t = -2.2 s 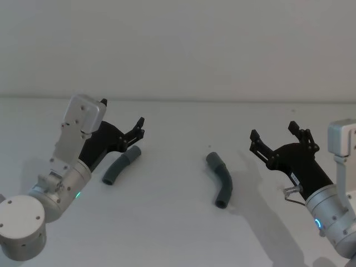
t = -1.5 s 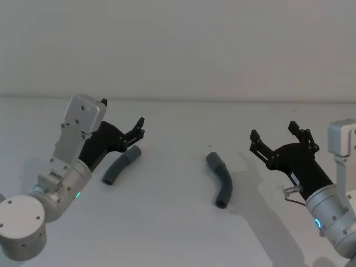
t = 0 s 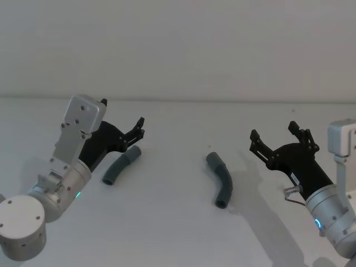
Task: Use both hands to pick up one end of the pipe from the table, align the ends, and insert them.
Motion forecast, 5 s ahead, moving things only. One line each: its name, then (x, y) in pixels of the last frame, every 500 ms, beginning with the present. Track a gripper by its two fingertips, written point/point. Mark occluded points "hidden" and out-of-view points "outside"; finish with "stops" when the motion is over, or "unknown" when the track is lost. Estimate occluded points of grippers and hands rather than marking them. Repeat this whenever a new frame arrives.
robot's left gripper: (107, 101)/(142, 121) (107, 101)/(142, 121) (107, 101)/(142, 120) (112, 107)/(145, 123) (115, 124)/(146, 140) (100, 134)/(131, 151) (92, 136)/(123, 153) (102, 138)/(130, 157) (111, 143)/(137, 163) stops
robot's right gripper: (254, 131)/(292, 122) (254, 131)/(292, 122) (254, 132)/(291, 122) (246, 134)/(283, 123) (236, 140)/(272, 129) (227, 150)/(262, 138) (221, 157)/(255, 145) (217, 161)/(250, 149) (210, 164)/(242, 150) (206, 169)/(237, 155) (203, 173)/(234, 159)

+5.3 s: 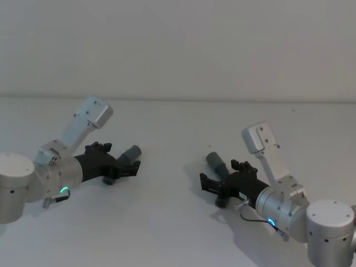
gray hose with white connector: (125, 162) (125, 162) (125, 162) (125, 162) (125, 162) (125, 162) (125, 161) (131, 145) (142, 133) (153, 122) (163, 112)
curved gray hose: (222, 179) (222, 179) (222, 179) (220, 179) (212, 181) (215, 180) (215, 180) (217, 166) (225, 153) (233, 140) (240, 130)
robot's left gripper: (111, 147)/(138, 165) (113, 155)/(139, 172) (112, 156)/(138, 174) (111, 156)/(135, 172) (116, 159)/(129, 168) (118, 160)/(126, 166) (118, 159)/(126, 165) (124, 143)/(132, 150) (135, 122)/(142, 131) (149, 109)/(153, 121) (161, 105)/(162, 118)
robot's right gripper: (202, 175)/(232, 161) (200, 177)/(229, 163) (198, 178)/(228, 164) (199, 176)/(225, 164) (206, 172)/(218, 167) (210, 171)/(215, 169) (210, 171)/(215, 168) (213, 157)/(217, 154) (220, 137)/(224, 133) (228, 127)/(231, 122) (233, 127)/(236, 122)

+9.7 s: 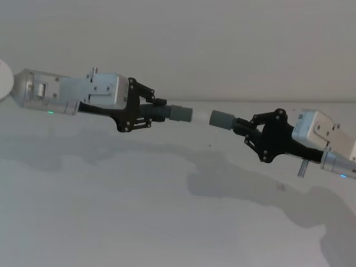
curved gray hose: (242, 128) (243, 129) (242, 129) (240, 128) (240, 128) (240, 128) (240, 129) (239, 129) (238, 129) (239, 125) (241, 120)
robot's right gripper: (235, 127)/(237, 122) (236, 128)/(238, 123) (235, 129)/(237, 123) (233, 128)/(235, 122) (232, 127)/(234, 122) (233, 128)/(234, 122) (233, 128)/(235, 123) (233, 128)/(235, 123) (230, 129)/(232, 123) (231, 124)/(233, 119) (234, 119)/(236, 113)

